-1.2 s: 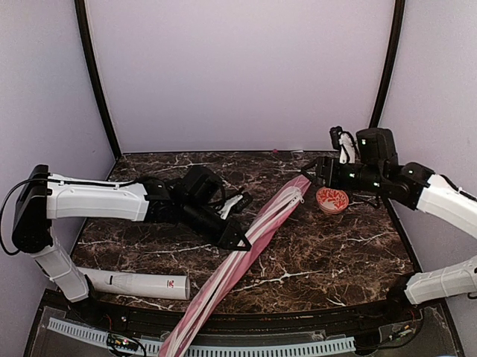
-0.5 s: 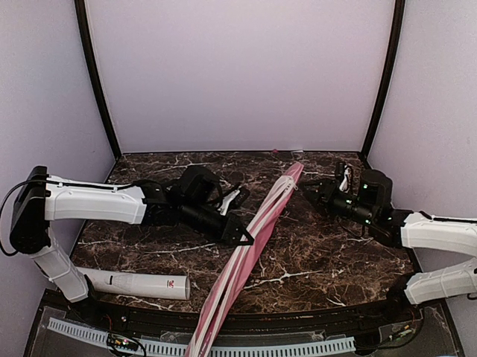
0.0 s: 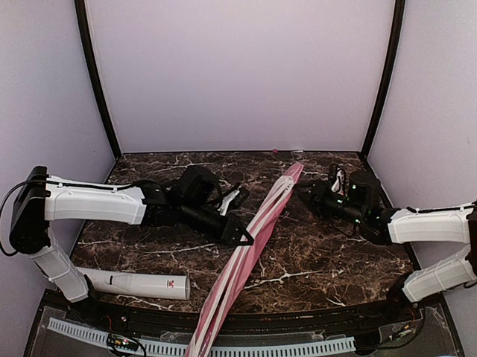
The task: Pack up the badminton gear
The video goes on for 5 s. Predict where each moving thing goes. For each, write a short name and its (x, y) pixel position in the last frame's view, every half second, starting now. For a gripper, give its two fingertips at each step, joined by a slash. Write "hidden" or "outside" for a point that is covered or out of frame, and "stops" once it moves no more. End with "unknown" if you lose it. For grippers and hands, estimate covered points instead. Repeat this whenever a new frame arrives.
pink racket bag: (243, 260) (243, 260) (243, 259) (246, 256) (248, 253) (248, 252) (248, 252) (248, 252) (241, 242) (222, 225) (205, 215)
robot's left gripper: (252, 243)/(252, 243) (252, 243)/(252, 243) (252, 242)/(252, 243) (254, 240)/(254, 240) (254, 233)/(255, 233) (247, 205)/(256, 204) (266, 200)/(275, 200) (272, 200)/(272, 200) (259, 178)/(259, 178) (226, 151)/(227, 151) (195, 151)/(195, 151)
robot's right gripper: (295, 186)/(299, 194) (293, 183)/(295, 187) (294, 183)/(294, 183) (284, 188)/(284, 188) (268, 207)/(268, 207) (266, 207)/(267, 208) (267, 208)/(267, 209) (266, 209)/(267, 209) (255, 209)/(256, 209) (231, 243)/(231, 243) (223, 280)/(223, 280)

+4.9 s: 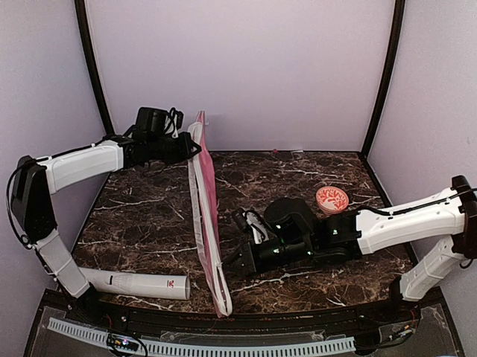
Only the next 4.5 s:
pink racket bag: (206, 215) (202, 216) (197, 217) (188, 224) (180, 230) (178, 230) (174, 229) (166, 236) (165, 245) (165, 245)
robot's left gripper: (199, 149)/(199, 149) (191, 155)/(191, 155) (183, 153)/(184, 153) (172, 165)/(173, 165) (151, 177)/(162, 171) (134, 177)/(153, 170) (119, 196)/(140, 189) (89, 202)/(112, 191) (86, 200)/(112, 195) (91, 199)/(118, 197)
robot's right gripper: (224, 268)/(224, 268) (223, 307)/(223, 307) (227, 319)/(228, 319) (227, 320)/(232, 317) (218, 293)/(239, 285) (243, 235)/(267, 234) (301, 195)/(324, 201) (358, 179)/(379, 191) (374, 194)/(398, 202) (373, 193)/(397, 199)

